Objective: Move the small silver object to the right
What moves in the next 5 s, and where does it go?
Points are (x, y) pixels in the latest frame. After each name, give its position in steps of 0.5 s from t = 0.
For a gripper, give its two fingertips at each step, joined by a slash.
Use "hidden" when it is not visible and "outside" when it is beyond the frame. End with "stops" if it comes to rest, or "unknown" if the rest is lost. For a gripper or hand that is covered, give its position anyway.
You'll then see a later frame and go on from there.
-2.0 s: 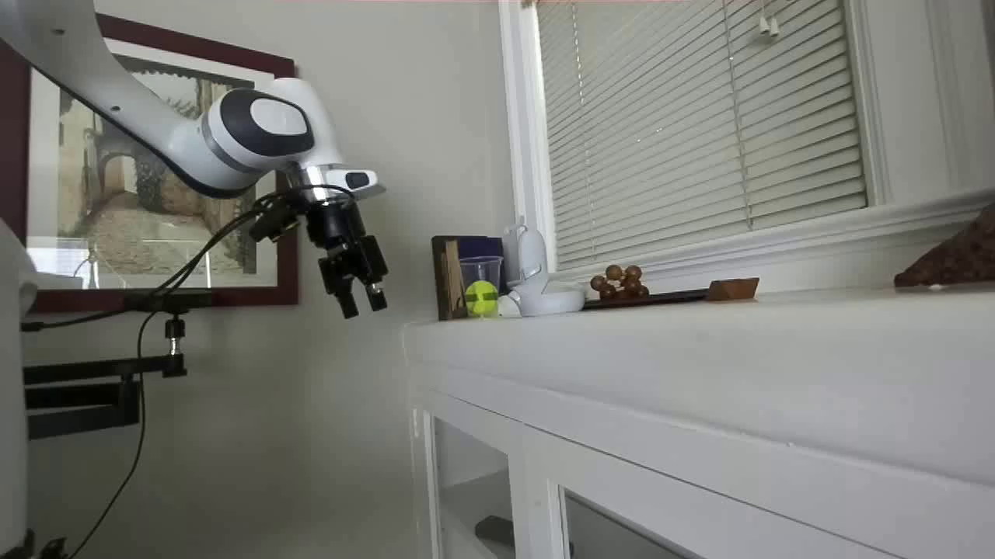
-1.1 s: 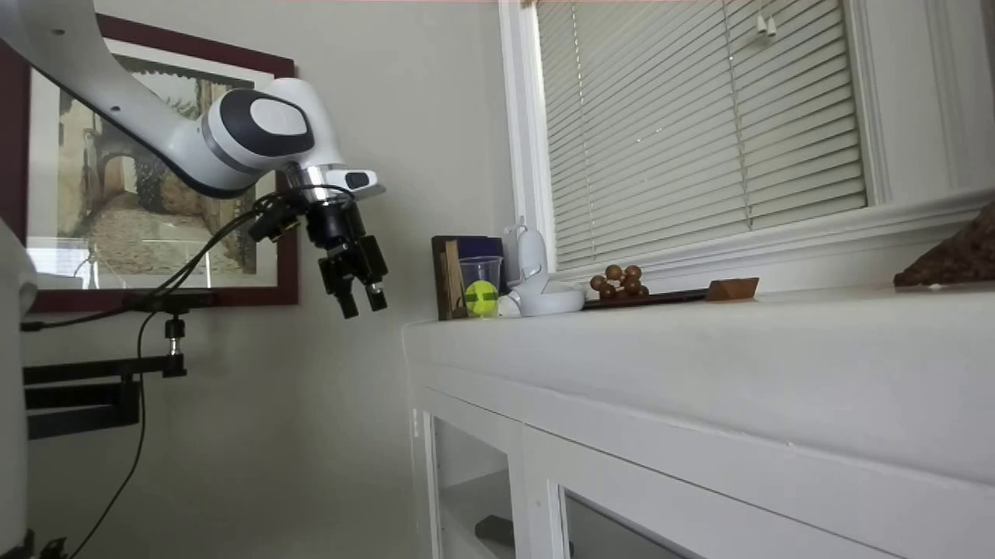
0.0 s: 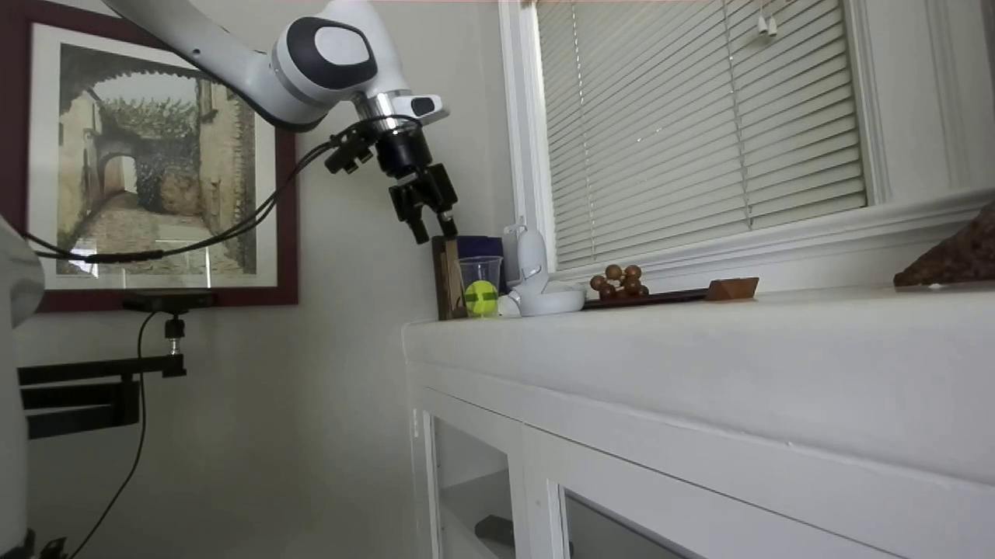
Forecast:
gripper: (451, 237)/(426, 243) (495, 209)/(469, 216) (527, 217)/(504, 221) (552, 231)/(531, 233) (560, 226)/(540, 231) (567, 224)/(546, 230) (567, 224)/(546, 230) (570, 233)/(552, 241) (573, 251)/(560, 258) (577, 264)/(567, 269) (577, 276)/(567, 280)

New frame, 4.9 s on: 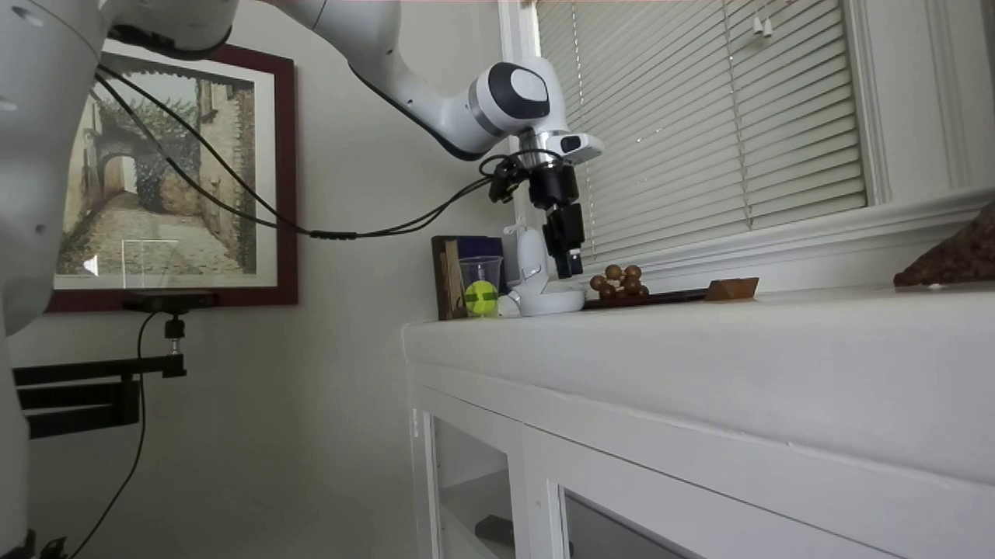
small silver object: hidden hidden hidden hidden hidden hidden hidden hidden (584, 280) (586, 241) (623, 219)
gripper: (577, 273)/(567, 277) (578, 282)/(569, 285) (585, 286)/(575, 288) (590, 290)/(579, 292) (590, 295)/(580, 296) (589, 298)/(580, 298) (589, 302)/(582, 303) (588, 298)/(585, 298) (589, 284)/(585, 284) (582, 232)/(579, 234) (622, 205)/(620, 208)

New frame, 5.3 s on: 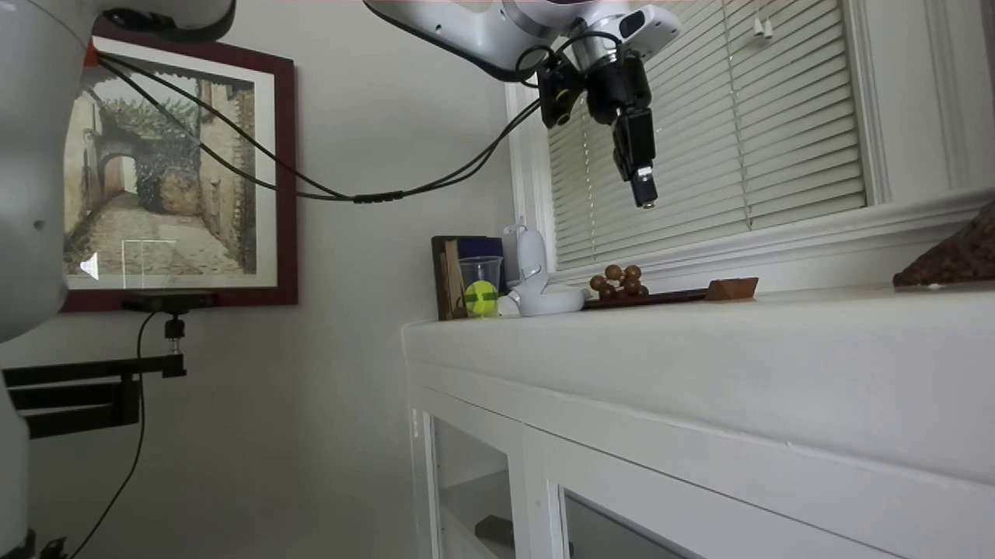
small silver object: (648, 205) (665, 236) (681, 267) (687, 280) (689, 284) stops
gripper: (649, 200)/(647, 204) (674, 226)/(672, 228) (687, 266)/(684, 267) (689, 277)/(686, 278) (691, 284)/(688, 285) (692, 286)/(689, 286) (690, 291)/(686, 291) (694, 288)/(683, 289) (689, 259)/(673, 263) (660, 182)/(644, 199) (618, 128)/(592, 155)

